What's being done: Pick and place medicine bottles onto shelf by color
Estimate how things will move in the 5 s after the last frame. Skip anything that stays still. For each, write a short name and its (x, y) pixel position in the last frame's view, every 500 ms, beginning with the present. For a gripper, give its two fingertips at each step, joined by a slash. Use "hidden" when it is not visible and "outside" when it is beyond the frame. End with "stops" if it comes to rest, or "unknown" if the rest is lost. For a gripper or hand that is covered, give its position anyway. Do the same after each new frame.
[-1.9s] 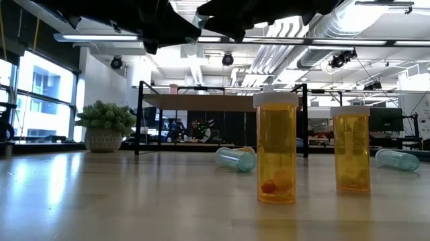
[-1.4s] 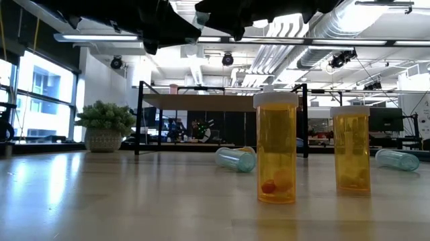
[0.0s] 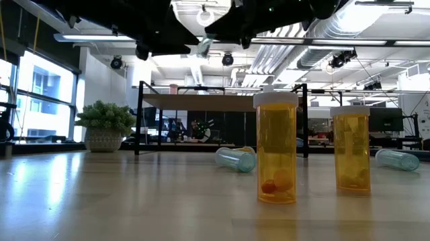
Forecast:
clear blue pill bottle: (205, 44) (229, 46) (234, 65) (239, 83) (242, 92) stops
robot's left gripper: (191, 50)/(198, 43) (191, 52)/(198, 43) (190, 54)/(198, 45) (190, 56)/(197, 48) (189, 56)/(197, 49) (189, 56)/(197, 49) (189, 57)/(197, 49) (188, 59)/(196, 52) (186, 64)/(193, 58) (185, 67)/(191, 63) (184, 70)/(190, 65)
robot's right gripper: (206, 32)/(208, 36) (228, 38)/(230, 40) (237, 60)/(239, 61) (235, 81)/(238, 82) (238, 86)/(241, 87) (238, 88)/(241, 89) (238, 89)/(242, 90) (237, 80)/(242, 82) (239, 64)/(243, 66) (256, 51)/(258, 58) (289, 79)/(290, 85)

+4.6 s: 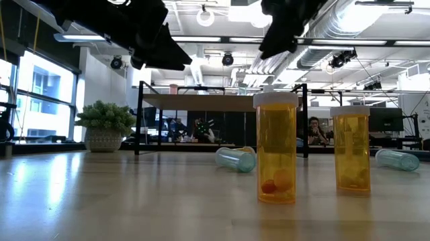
robot's left gripper: (184, 68)/(191, 63) (184, 69)/(190, 65) (184, 70)/(190, 66) (181, 80)/(184, 72) (177, 79)/(176, 67) (177, 78)/(177, 65) stops
robot's right gripper: (261, 52)/(262, 60) (297, 84)/(298, 90) (335, 91)/(339, 97) (329, 76)/(333, 88) (353, 92)/(345, 102) (380, 121)/(361, 130) (384, 145)/(359, 151) (383, 149)/(355, 155) (367, 147)/(343, 153) (359, 133)/(336, 142) (357, 167)/(335, 172)

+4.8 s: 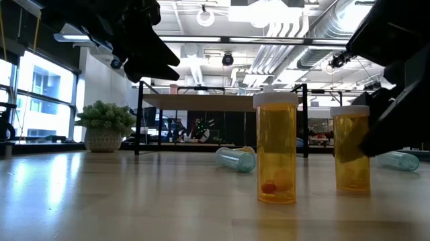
amber pill bottle with white cap: (351, 149) (334, 139) (317, 129) (283, 108) (241, 91) (228, 82) stops
robot's left gripper: (178, 78)/(179, 65) (178, 78)/(179, 65) (178, 77)/(179, 65) (185, 58)/(184, 47) (184, 54)/(181, 42) (181, 59)/(178, 47) (198, 66)/(196, 55) (215, 68)/(213, 55) (220, 68)/(218, 56) (223, 85)/(223, 75) (225, 83)/(223, 72)
robot's right gripper: (358, 157)/(335, 163) (350, 169)/(335, 172) (340, 164)/(332, 168) (273, 118)/(272, 124) (235, 102)/(236, 107) (222, 83)/(223, 87) (224, 92)/(226, 96) stops

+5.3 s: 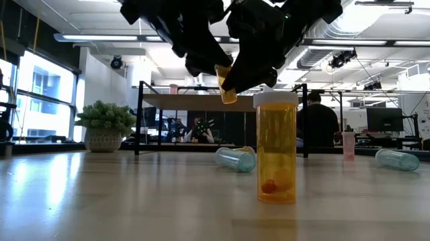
amber pill bottle with white cap: (226, 83) (226, 83) (225, 84) (222, 87) (223, 86) (218, 77) (208, 64) (204, 64) (204, 76) (204, 87) (205, 91)
robot's left gripper: (230, 75)/(229, 65) (228, 75)/(227, 69) (228, 75)/(227, 69) (224, 81)/(224, 76) (224, 82)/(224, 77) (219, 76)/(220, 73) (205, 47)/(208, 45) (199, 52)/(202, 50) (203, 74)/(206, 72) (203, 84)/(206, 83) (203, 86)/(207, 85)
robot's right gripper: (224, 92)/(226, 96) (224, 92)/(226, 96) (224, 92)/(226, 96) (224, 82)/(229, 91) (240, 59)/(245, 69) (245, 51)/(249, 61) (255, 30)/(259, 38) (260, 35)/(265, 43) (261, 37)/(266, 45) (264, 40)/(268, 48) (264, 40)/(268, 47)

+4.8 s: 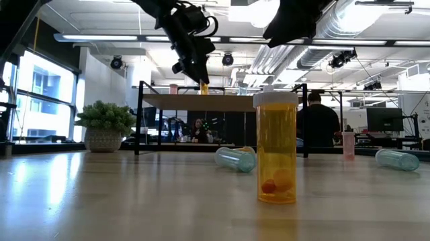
robot's left gripper: (202, 85)/(206, 83) (205, 91)/(208, 90) (205, 92)/(208, 91) (204, 93)/(209, 92) (205, 92)/(212, 90) (205, 71)/(212, 68) (208, 64)/(212, 59) (203, 58)/(205, 50) (185, 61)/(185, 50) (166, 75)/(164, 64) (150, 79)/(146, 68)
robot's right gripper: (264, 40)/(268, 48) (264, 40)/(268, 47) (264, 40)/(268, 47) (264, 40)/(269, 48) (264, 40)/(269, 48) (264, 40)/(269, 48) (273, 48)/(278, 56) (277, 44)/(282, 53) (280, 37)/(285, 49) (283, 32)/(287, 47) (260, 29)/(263, 46)

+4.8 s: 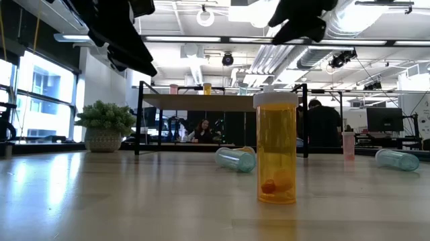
clear blue pill bottle: (235, 159) (235, 159) (235, 159) (235, 159) (235, 159) (235, 159) (235, 156) (235, 151) (235, 146) (217, 121) (184, 68)
robot's left gripper: (155, 74)/(152, 63) (149, 84)/(146, 75) (147, 86)/(144, 78) (143, 90)/(139, 79) (143, 90)/(139, 80) (143, 90)/(140, 80) (143, 90)/(140, 80) (128, 95)/(122, 82) (123, 98)/(115, 86) (120, 93)/(111, 81) (122, 52)/(114, 37)
robot's right gripper: (269, 28)/(272, 45) (250, 10)/(253, 30) (259, 28)/(262, 44) (239, 36)/(248, 55) (232, 99)/(247, 116) (222, 140)/(239, 153) (229, 162)/(247, 171) (243, 169)/(255, 174) (242, 154)/(247, 157) (217, 127)/(222, 130) (181, 72)/(185, 76)

